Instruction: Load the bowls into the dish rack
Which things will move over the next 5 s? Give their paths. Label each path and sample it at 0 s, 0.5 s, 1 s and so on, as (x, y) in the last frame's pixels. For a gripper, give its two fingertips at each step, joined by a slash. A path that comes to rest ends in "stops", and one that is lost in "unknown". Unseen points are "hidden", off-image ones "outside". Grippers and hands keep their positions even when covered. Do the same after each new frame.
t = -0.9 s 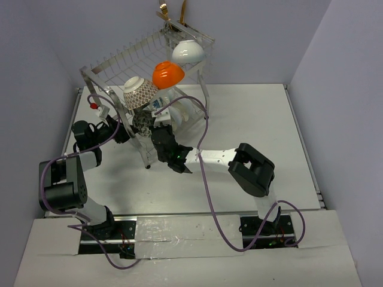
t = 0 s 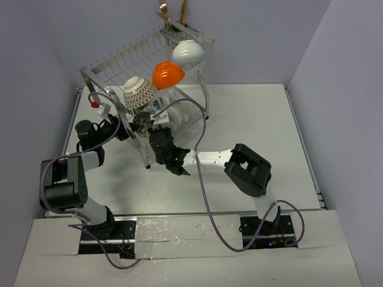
pink bowl with black floral interior: (143, 124) (143, 126) (143, 127) (144, 127) (144, 127) (142, 127) (143, 127) (145, 128) (147, 132) stops
robot's left gripper: (137, 124)/(139, 125) (138, 125)/(138, 125) (136, 125)/(136, 125) (136, 123)/(136, 123) (134, 121)/(134, 121) (133, 120)/(133, 120) (134, 120)/(134, 120) (137, 126)/(137, 126) stops
robot's right gripper: (160, 122)/(160, 122) (156, 124)/(160, 124) (150, 129)/(167, 126) (167, 128)/(187, 125) (195, 129)/(215, 127) (198, 132)/(217, 131) (199, 131)/(219, 130) (201, 131)/(220, 130) stops

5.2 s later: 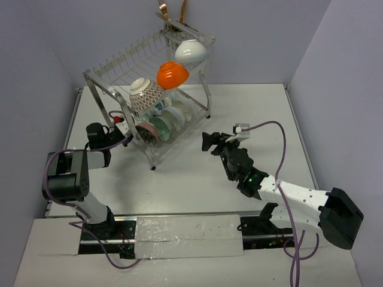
pink bowl with black floral interior: (147, 133) (147, 133) (148, 134) (151, 136) (154, 139) (157, 142) (160, 145) stops
two-tier metal dish rack: (151, 94) (151, 94) (152, 94) (153, 95) (154, 96) (156, 97) stops
robot's left gripper: (137, 127)/(140, 130) (137, 128)/(140, 132) (137, 127)/(140, 131) (140, 127)/(144, 131) (140, 124)/(146, 132) (143, 124)/(151, 135) (141, 122)/(153, 138) (137, 126)/(150, 142) (127, 135)/(144, 148) (90, 138)/(113, 133) (57, 131)/(83, 121)
robot's right gripper: (204, 132)/(222, 133) (204, 133)/(221, 133) (203, 133)/(221, 134) (203, 134)/(220, 135) (202, 135)/(219, 136) (201, 136)/(219, 136) (201, 136)/(218, 136) (203, 132)/(221, 133) (211, 129)/(229, 130) (250, 120)/(270, 127) (289, 127)/(310, 136)

